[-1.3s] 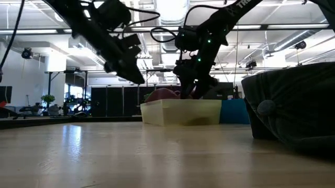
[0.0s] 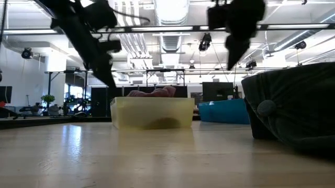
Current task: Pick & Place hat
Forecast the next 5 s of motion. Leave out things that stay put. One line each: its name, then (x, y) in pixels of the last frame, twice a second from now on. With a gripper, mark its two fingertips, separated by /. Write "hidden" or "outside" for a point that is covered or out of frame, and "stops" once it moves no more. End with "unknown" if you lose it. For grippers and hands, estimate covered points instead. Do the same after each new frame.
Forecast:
yellow plastic bin: (152, 113) (150, 113) (148, 113) (147, 113) (146, 113) (146, 113) (146, 113) (135, 113) (118, 113) stops
maroon cap: (153, 102) (153, 102) (153, 102) (153, 102) (153, 102) (153, 102) (153, 102) (146, 102) (136, 102) stops
blue plastic bin: (231, 111) (231, 111) (231, 111) (231, 111) (227, 111) (223, 112) (220, 112) (206, 112) (190, 112) stops
robot's left gripper: (113, 88)/(114, 88) (126, 70)/(126, 64) (144, 90)/(145, 86) (127, 93)/(129, 93) (127, 60)/(130, 57) (88, 79)/(91, 79) (87, 103)/(92, 103) (99, 100)/(104, 100) (101, 96)/(105, 97) (136, 50)/(136, 44) (178, 47)/(178, 30)
robot's right gripper: (230, 62)/(229, 70) (265, 79)/(265, 81) (246, 98)/(251, 95) (225, 112)/(230, 112) (183, 83)/(188, 89) (246, 81)/(247, 81) (267, 102)/(280, 98) (235, 109)/(247, 108) (221, 99)/(231, 96) (255, 86)/(258, 88) outside

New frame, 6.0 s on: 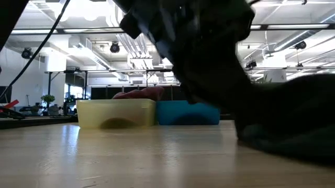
dark grey baseball cap: (296, 118) (288, 113) (273, 105) hidden hidden hidden hidden hidden hidden hidden hidden
robot's left gripper: (249, 115)/(255, 107) (238, 113)/(244, 107) (243, 33)/(250, 17) (141, 24)/(143, 14) outside (138, 6)/outside outside outside outside outside outside
robot's right gripper: outside outside outside (318, 1)/(318, 1) outside outside outside outside outside outside outside

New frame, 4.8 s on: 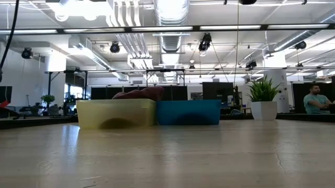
dark grey baseball cap: hidden hidden hidden (186, 13) (175, 37) (195, 78) (191, 76) (202, 81) (213, 90) (225, 100) (221, 104)
robot's left gripper: outside outside outside (157, 3)/outside (132, 55)/(130, 41) (138, 25)/(135, 7) (120, 59)/(118, 38) (112, 72)/(106, 47) (207, 62)/(207, 38) (224, 84)/(226, 65) (209, 83)/(208, 67)
robot's right gripper: outside outside outside outside (211, 1)/(211, 1) (231, 61)/(230, 62) (240, 60)/(237, 59) (250, 73)/(248, 72) (246, 69)/(243, 68) (262, 73)/(235, 62) outside/(295, 40)

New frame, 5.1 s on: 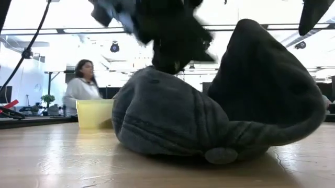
dark grey baseball cap: (220, 104) (230, 107) (214, 113) (212, 117) (212, 116) (216, 113) (221, 114) (230, 112) (224, 87) (214, 65) (190, 58)
robot's left gripper: (209, 64)/(208, 46) (171, 45)/(164, 18) (134, 128)/(125, 120) (125, 113)/(111, 103) (77, 98)/(53, 96) (89, 126)/(62, 129) (108, 109)/(82, 112) (108, 108)/(85, 110) (95, 82)/(76, 78) outside outside
robot's right gripper: outside/(302, 34) outside/(295, 10) outside/(198, 28) (233, 65)/(221, 80) (170, 7)/(152, 34) (165, 141)/(167, 122) (176, 137)/(184, 120) (196, 162)/(200, 153) (203, 98)/(203, 98) (192, 7)/(192, 7) (189, 18)/(189, 19)

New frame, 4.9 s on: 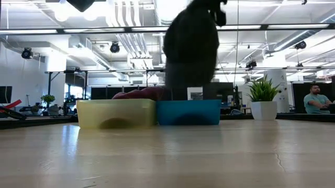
dark grey baseball cap: (191, 55) (188, 73) (189, 85) (191, 97) (191, 97) (191, 97) (191, 102) stops
robot's left gripper: outside (126, 24)/(128, 18) (129, 32)/(132, 27) (135, 35)/(138, 29) (156, 48)/(159, 42) (168, 68)/(170, 65) (171, 88)/(173, 84) (173, 90)/(174, 86) (173, 97)/(175, 94) (167, 91)/(168, 87) (167, 99)/(169, 96)
robot's right gripper: (188, 10)/(188, 10) (188, 36)/(188, 36) (188, 65)/(188, 65) (190, 82)/(191, 85) (193, 69)/(195, 72) (204, 74)/(206, 77) (196, 91)/(199, 93) (192, 97)/(196, 99) (193, 84)/(197, 87) (202, 90)/(206, 93) (192, 83)/(196, 87)

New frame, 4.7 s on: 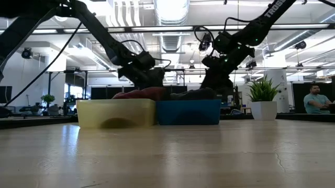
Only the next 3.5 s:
robot's left gripper: (167, 101)/(168, 97) (168, 82)/(170, 79) (152, 56)/(154, 48) (134, 22)/(134, 11) (113, 26)/(110, 14) (101, 49)/(98, 38) (90, 77)/(87, 67) (83, 66)/(79, 56)
robot's right gripper: (201, 90)/(205, 93) (192, 68)/(196, 72) (212, 45)/(214, 51) (247, 10)/(245, 21) (258, 31)/(256, 42) (258, 55)/(256, 67) (260, 72)/(259, 82) (263, 38)/(259, 51)

